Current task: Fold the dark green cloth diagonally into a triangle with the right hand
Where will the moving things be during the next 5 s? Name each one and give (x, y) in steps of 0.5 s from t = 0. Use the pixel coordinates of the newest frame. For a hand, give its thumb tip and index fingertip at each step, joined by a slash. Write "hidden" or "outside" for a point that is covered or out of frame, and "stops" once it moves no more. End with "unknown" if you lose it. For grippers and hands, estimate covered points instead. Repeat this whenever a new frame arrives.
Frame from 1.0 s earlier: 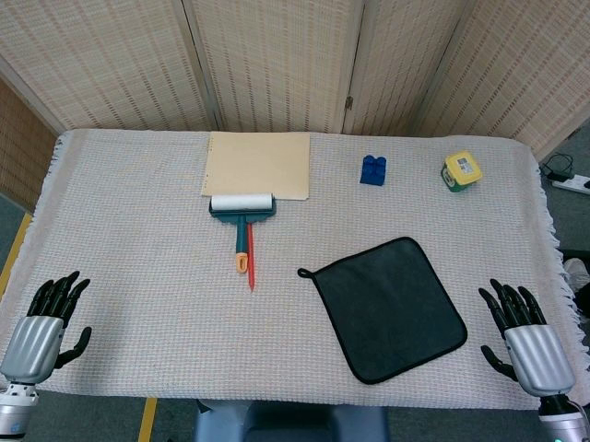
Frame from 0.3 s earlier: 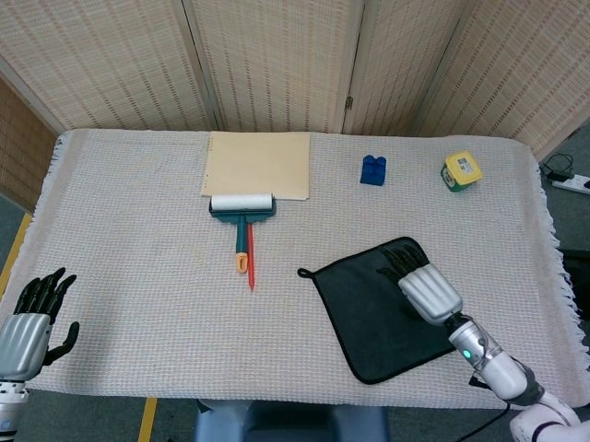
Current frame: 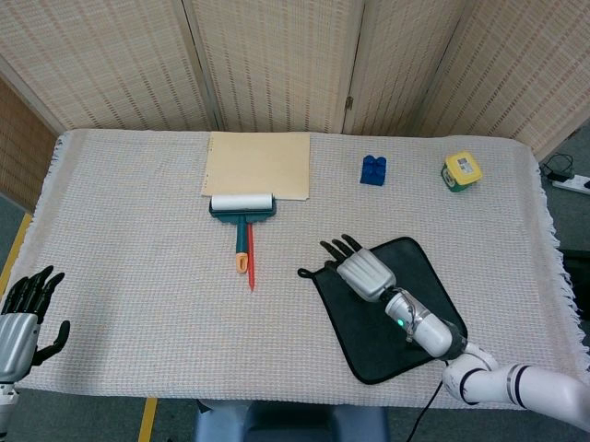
dark green and yellow cloth: (389, 309) (389, 309) (389, 309) (389, 309) (388, 309) (387, 308) (393, 311) (401, 314) (408, 317) (412, 318) (415, 319)
left robot hand: (66, 321)/(63, 274) (50, 317)/(51, 272) (47, 316)/(48, 271) (46, 315)/(47, 270) (40, 314)/(48, 270) (38, 314)/(50, 270) (45, 315)/(57, 272) (54, 316)/(66, 274) (59, 316)/(72, 274) (63, 314)/(74, 274) (68, 314)/(79, 275)
right robot hand: (325, 264)/(321, 242) (300, 270)/(299, 258) (299, 273)/(294, 262) (305, 275)/(299, 265) (308, 275)/(302, 265) (306, 272)/(300, 262) (340, 288)/(335, 277) (387, 308)/(385, 296) (423, 321)/(422, 308) (442, 326)/(442, 313) (453, 326)/(453, 313)

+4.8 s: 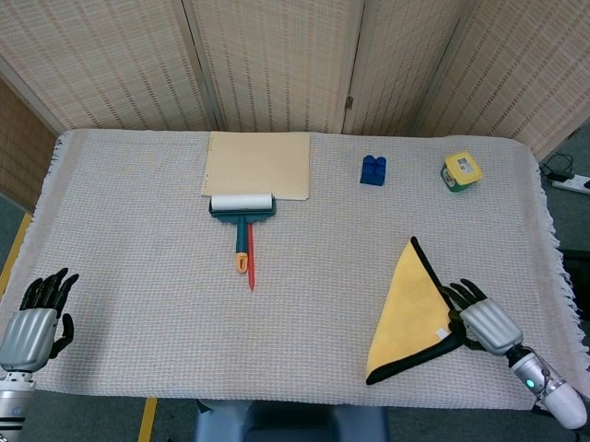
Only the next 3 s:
left robot hand: (66, 314)/(77, 274) (70, 315)/(81, 275) (71, 315)/(82, 275) (72, 315)/(82, 275) (75, 316)/(84, 276) stops
right robot hand: (451, 326)/(451, 313) (457, 325)/(457, 312) (465, 331)/(456, 300) (473, 340)/(458, 302) (484, 355)/(471, 329) (489, 352)/(478, 315) (491, 340)/(485, 288)

